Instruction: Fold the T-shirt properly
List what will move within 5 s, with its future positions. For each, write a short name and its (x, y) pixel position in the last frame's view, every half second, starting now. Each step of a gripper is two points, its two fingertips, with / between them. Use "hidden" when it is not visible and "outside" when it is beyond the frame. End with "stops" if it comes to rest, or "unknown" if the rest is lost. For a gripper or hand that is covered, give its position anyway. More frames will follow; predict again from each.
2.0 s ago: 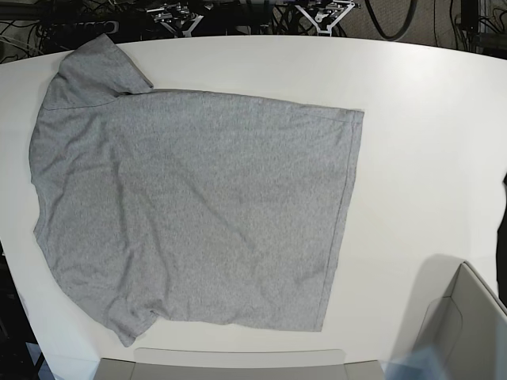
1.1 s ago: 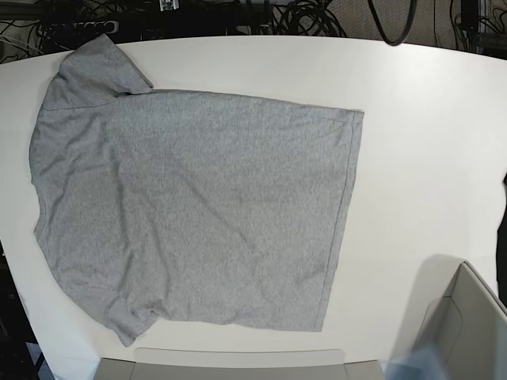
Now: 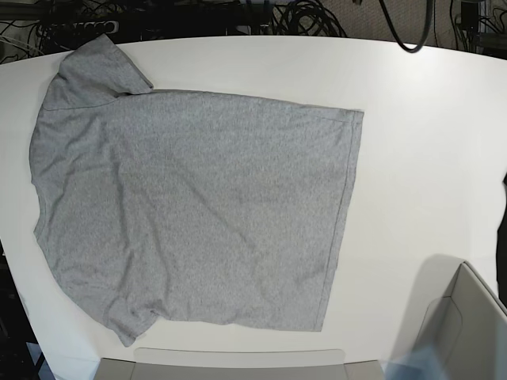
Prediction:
grey T-shirt: (187, 199) (187, 199) (187, 199) (187, 199) (187, 199) (187, 199) (187, 199) (187, 199) (187, 199) (187, 199) (201, 191)
robot's left gripper: outside (366, 14)/(359, 13) (366, 16)/(356, 15) (365, 20)/(355, 19) (363, 19)/(354, 18) (364, 58)/(348, 55) (328, 95)/(313, 92) (366, 115)/(354, 114) (368, 115)/(357, 115) (342, 120)/(332, 120) (363, 109)/(362, 110)
robot's right gripper: (147, 6)/(147, 6) (104, 26)/(95, 23) (75, 39)/(67, 33) (64, 54)/(58, 48) (65, 66)/(59, 60) (66, 81)/(60, 75) (66, 79)/(60, 73) (66, 78)/(61, 72) (67, 77)/(61, 71) (72, 74)/(68, 70) (79, 70)/(78, 70)

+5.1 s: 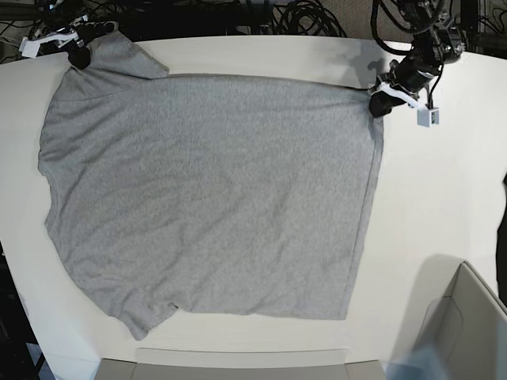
grey T-shirt: (204, 189) (220, 173) (221, 181) (220, 203) (220, 216) (220, 218) (220, 220) (220, 222) stops
robot's left gripper: (372, 102)/(371, 102) (381, 72)/(379, 72) (391, 94)/(389, 94) (391, 119)/(389, 119) (392, 152)/(390, 153) (391, 173)/(390, 173) (387, 181)/(386, 182) (379, 193)/(377, 194) (373, 192)/(362, 196) (391, 194)/(379, 197) (388, 171)/(376, 173)
robot's right gripper: (83, 69)/(82, 68) (85, 73)/(85, 72) (84, 100)/(84, 100) (66, 137)/(65, 137) (63, 178)/(63, 178) (76, 188)/(75, 187) (84, 197)/(83, 197) (82, 214)/(81, 214) (94, 215)/(84, 213) (62, 205)/(50, 200) (48, 153)/(38, 148)

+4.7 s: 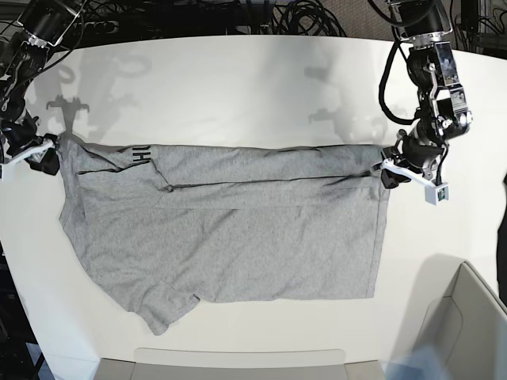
grey T-shirt: (221, 224) (221, 224) (221, 224) (221, 224) (221, 224) (230, 216) (240, 205) (250, 193) (257, 175) (263, 158) (261, 156)
robot's left gripper: (389, 178)/(377, 180) (388, 170)/(376, 172) (408, 163)/(399, 166) (395, 143)/(387, 147) (381, 154)/(373, 157) (364, 155)/(363, 155) (381, 147)/(380, 148) (407, 116)/(406, 116) (420, 78)/(419, 78) (420, 67)/(419, 67) (422, 62)/(413, 62)
robot's right gripper: (55, 178)/(44, 173) (55, 146)/(47, 140) (65, 157)/(56, 152) (65, 158)/(57, 154) (68, 157)/(59, 152) (83, 161)/(81, 161) (75, 148)/(73, 147) (106, 117)/(104, 117) (99, 93)/(97, 92) (100, 87)/(98, 87) (102, 84)/(93, 84)

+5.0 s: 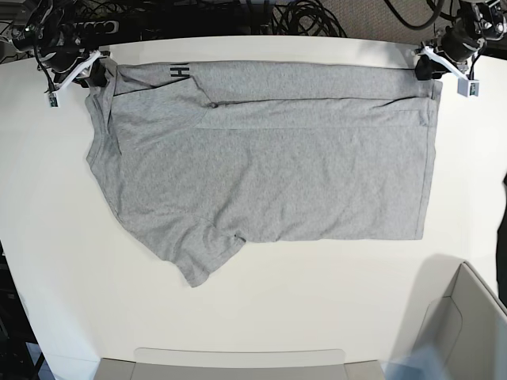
robot's left gripper: (422, 62)/(413, 62) (438, 52)/(429, 51) (442, 61)/(432, 60) (420, 135)/(415, 133) (415, 169)/(410, 168) (421, 167)/(416, 166) (417, 162)/(412, 161) (417, 163)/(413, 162) (417, 162)/(412, 161) (418, 188)/(407, 185) (405, 227)/(390, 224)
robot's right gripper: (102, 84)/(93, 84) (104, 83)/(94, 84) (60, 87)/(49, 86) (115, 158)/(102, 160) (153, 217)/(143, 219) (145, 182)/(135, 182) (132, 199)/(121, 199) (125, 239)/(109, 240) (150, 236)/(136, 235) (165, 228)/(151, 229) (164, 227)/(151, 228)

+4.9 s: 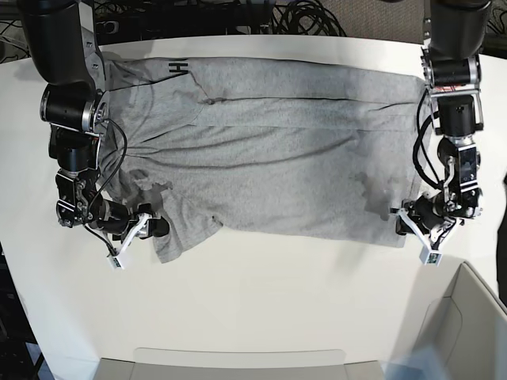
grey T-shirt: (255, 151) (255, 151) (255, 151) (255, 151) (256, 152) (256, 143) (255, 132) (254, 121) (251, 113) (250, 110) (250, 109)
robot's left gripper: (407, 224)/(392, 220) (401, 223)/(387, 221) (391, 227)/(376, 225) (387, 227)/(386, 227) (394, 225)/(392, 225) (411, 209)/(409, 209) (410, 193)/(408, 193) (418, 156)/(417, 155) (417, 137)/(416, 137) (419, 134)/(417, 133) (422, 115)/(421, 114)
robot's right gripper: (164, 227)/(151, 228) (165, 227)/(151, 228) (173, 227)/(162, 228) (173, 227)/(172, 227) (159, 239)/(157, 239) (152, 232)/(150, 232) (140, 214)/(138, 215) (131, 183)/(130, 183) (103, 158)/(102, 159) (101, 148)/(100, 149) (107, 125)/(105, 125)

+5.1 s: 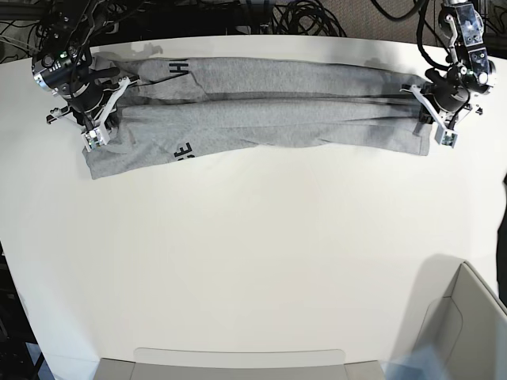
robot's left gripper: (421, 112)/(419, 111) (432, 115)/(418, 110) (459, 112)/(442, 109) (456, 107)/(440, 105) (483, 108)/(466, 107) (461, 105)/(445, 103) (466, 127)/(447, 123) (449, 120)/(430, 115) (437, 104)/(419, 101) (440, 104)/(423, 101) (450, 112)/(434, 109)
robot's right gripper: (110, 124)/(109, 124) (121, 116)/(108, 121) (121, 116)/(108, 121) (123, 113)/(110, 118) (130, 114)/(117, 119) (132, 115)/(119, 119) (139, 118)/(126, 123) (143, 118)/(130, 124) (139, 119)/(126, 124) stops

